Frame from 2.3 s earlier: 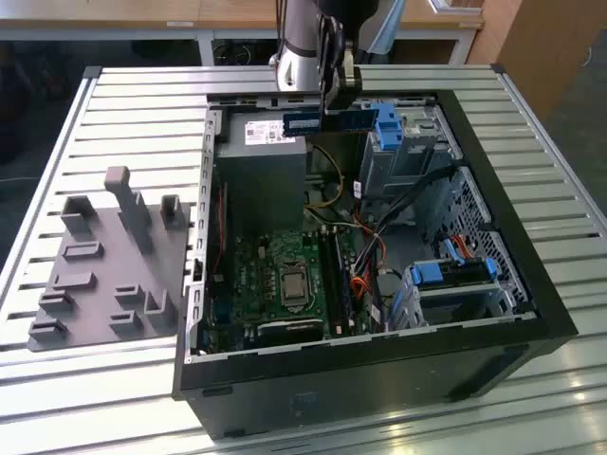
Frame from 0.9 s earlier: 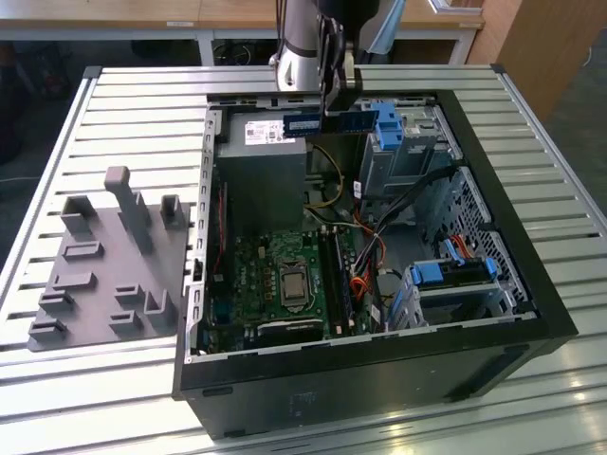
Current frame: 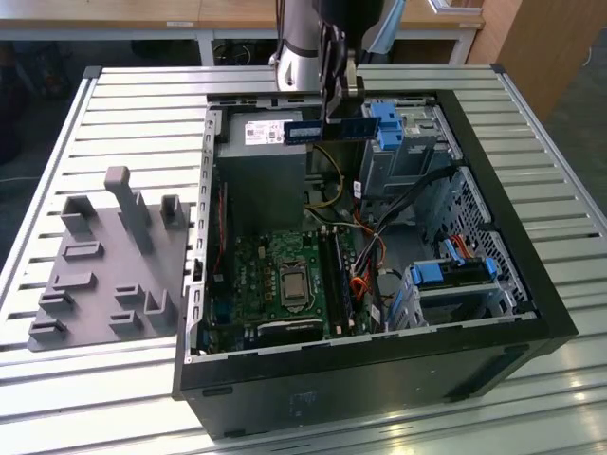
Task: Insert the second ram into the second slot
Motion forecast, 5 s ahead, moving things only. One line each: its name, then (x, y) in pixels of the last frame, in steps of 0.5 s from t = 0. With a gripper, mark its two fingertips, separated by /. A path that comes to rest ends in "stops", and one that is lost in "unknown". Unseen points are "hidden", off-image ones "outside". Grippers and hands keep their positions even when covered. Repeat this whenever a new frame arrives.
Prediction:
blue RAM stick: (332, 131) (333, 133) (333, 135) (333, 137) (333, 137) (333, 139) (334, 140) stops
gripper: (324, 165)/(324, 168) (324, 168)/(325, 170) (324, 170)/(325, 172) (325, 171)/(325, 174) (325, 172)/(325, 175) (325, 173)/(326, 176) stops

